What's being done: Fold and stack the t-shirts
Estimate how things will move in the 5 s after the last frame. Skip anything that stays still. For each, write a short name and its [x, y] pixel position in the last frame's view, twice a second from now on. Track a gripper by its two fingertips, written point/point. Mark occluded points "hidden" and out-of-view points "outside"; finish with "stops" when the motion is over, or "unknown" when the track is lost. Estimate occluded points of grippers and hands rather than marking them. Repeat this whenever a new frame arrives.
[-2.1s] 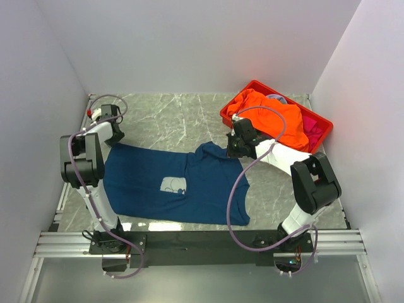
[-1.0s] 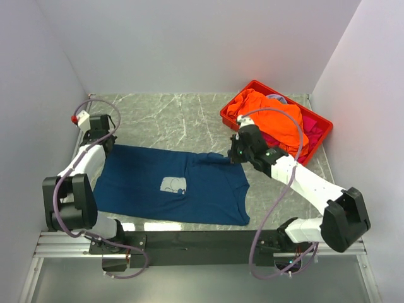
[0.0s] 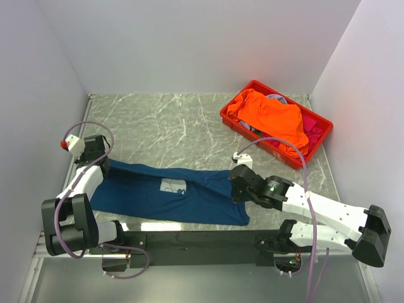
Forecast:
left gripper: [105, 162]/[109, 160] [106, 166]/[109, 164] [105, 175]/[110, 171] [106, 172]/[118, 169] [134, 139]/[150, 156] [149, 145]/[164, 164] [151, 145]/[165, 164] stops
right gripper: [234, 196]/[235, 200] [234, 204]/[235, 208] [232, 207]/[234, 212] [223, 195]/[226, 208] [209, 180]/[212, 192] [210, 184]/[212, 195] [215, 188]/[217, 194] [215, 194]/[216, 197] [205, 208]/[207, 211] [202, 212]/[204, 217] [229, 177]/[230, 189]

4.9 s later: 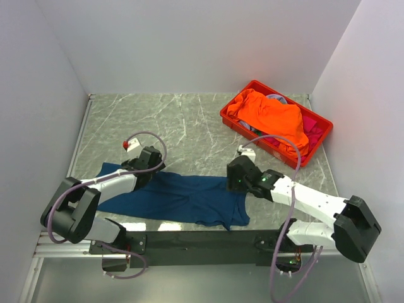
dark blue t-shirt: [171, 196] [171, 196] [172, 196] [175, 193] [175, 193] [175, 193] [175, 193] [177, 189] stops
right gripper: [228, 177]/[229, 190] [237, 173]/[237, 186] [239, 180]/[240, 184] [244, 172]/[245, 176] [246, 155]/[242, 170] [245, 159]/[243, 175] [245, 172]/[245, 177] [246, 162]/[246, 167] [244, 158]/[244, 162] [247, 146]/[245, 157] [232, 155]/[233, 167]

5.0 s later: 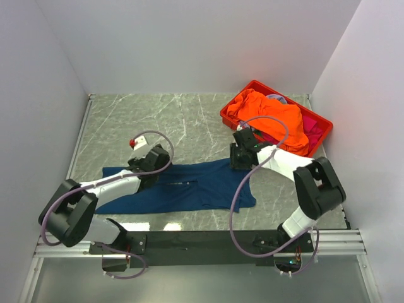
dark blue t-shirt: [177, 187] [176, 185] [174, 182] [173, 181] [172, 180] [170, 178] [169, 178] [170, 179] [169, 180] [169, 176] [161, 170]
left gripper: [159, 146]/[171, 164] [154, 151]/[168, 170] [149, 154]/[165, 172] [161, 153]/[175, 171] [177, 160]/[186, 178] [178, 175]/[183, 193] [187, 178]/[195, 193] [199, 157]/[209, 175] [204, 131]/[209, 149] [199, 119]/[204, 139] [175, 103]/[184, 121]
right gripper: [231, 155]/[232, 168] [221, 146]/[222, 156] [214, 135]/[215, 145] [219, 141]/[220, 153] [222, 152]/[224, 164] [211, 141]/[214, 152] [201, 127]/[203, 139] [208, 121]/[209, 134] [240, 116]/[236, 131] [246, 144]/[246, 156] [237, 149]/[238, 160]

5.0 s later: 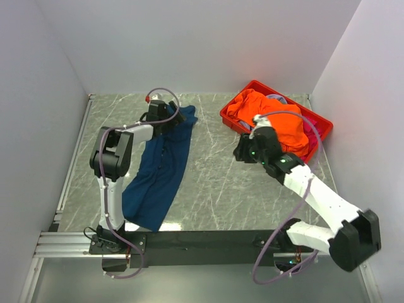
dark blue t-shirt: [160, 169] [155, 157] [153, 157] [153, 157] [153, 157] [157, 156] [164, 155] [167, 155] stops
left gripper: [173, 102]/[183, 120] [160, 92]/[171, 109] [143, 105]/[156, 122] [131, 134]/[147, 153] [125, 144]/[143, 163] [137, 151]/[152, 170] [155, 169]/[165, 190] [162, 189]/[169, 209] [166, 206]/[171, 220] [168, 211]/[171, 219] [168, 209]/[170, 214]
right gripper: [237, 149]/[237, 160] [189, 177]/[192, 192] [164, 201]/[171, 216] [157, 204]/[164, 220] [148, 201]/[163, 218] [158, 203]/[175, 218] [179, 198]/[194, 213] [190, 193]/[203, 210] [191, 193]/[203, 210] [193, 195]/[203, 212] [195, 199]/[202, 210]

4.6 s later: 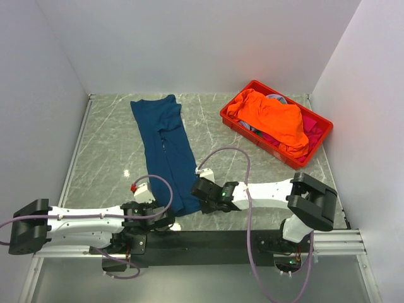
dark blue t-shirt: [167, 155] [169, 156] [170, 155] [168, 149] [167, 144] [167, 141] [166, 139] stops
left gripper: [168, 211]/[171, 218] [168, 208]/[170, 213] [166, 201]/[168, 205] [160, 183]/[162, 186] [154, 165]/[155, 168] [153, 157]/[155, 160] [153, 149]/[154, 152] [151, 143]/[153, 147] [142, 145]/[152, 156] [134, 148]/[151, 165] [134, 150]/[151, 167]
right gripper: [194, 196]/[203, 212] [196, 200]/[202, 210] [196, 200]/[199, 205] [189, 179]/[192, 183] [183, 156]/[185, 160] [184, 147]/[186, 151] [185, 139]/[187, 143] [187, 133]/[189, 137] [192, 136]/[194, 148] [196, 140]/[198, 158] [194, 148]/[196, 165]

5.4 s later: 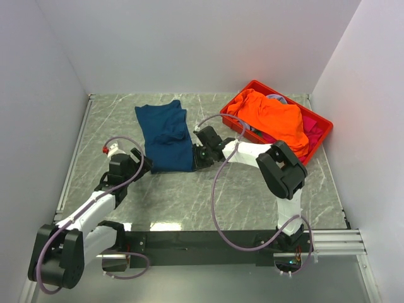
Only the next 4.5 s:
dark blue t-shirt: [166, 137] [173, 144] [179, 150] [179, 150] [179, 150] [180, 151] [182, 155] [187, 164] [189, 167] [189, 167]
left gripper: [134, 150]/[151, 167] [146, 159]/[162, 177] [153, 169]/[169, 186] [158, 167]/[174, 185] [163, 167]/[179, 184] [163, 176]/[181, 191] [160, 171]/[177, 189] [157, 152]/[172, 170] [158, 146]/[171, 166] [159, 148]/[172, 168]
right gripper: [194, 155]/[195, 169] [204, 162]/[205, 176] [211, 169]/[213, 181] [211, 169]/[213, 182] [212, 169]/[214, 182] [213, 169]/[215, 182] [213, 172]/[216, 188] [211, 180]/[216, 199] [210, 166]/[213, 187] [210, 151]/[211, 172]

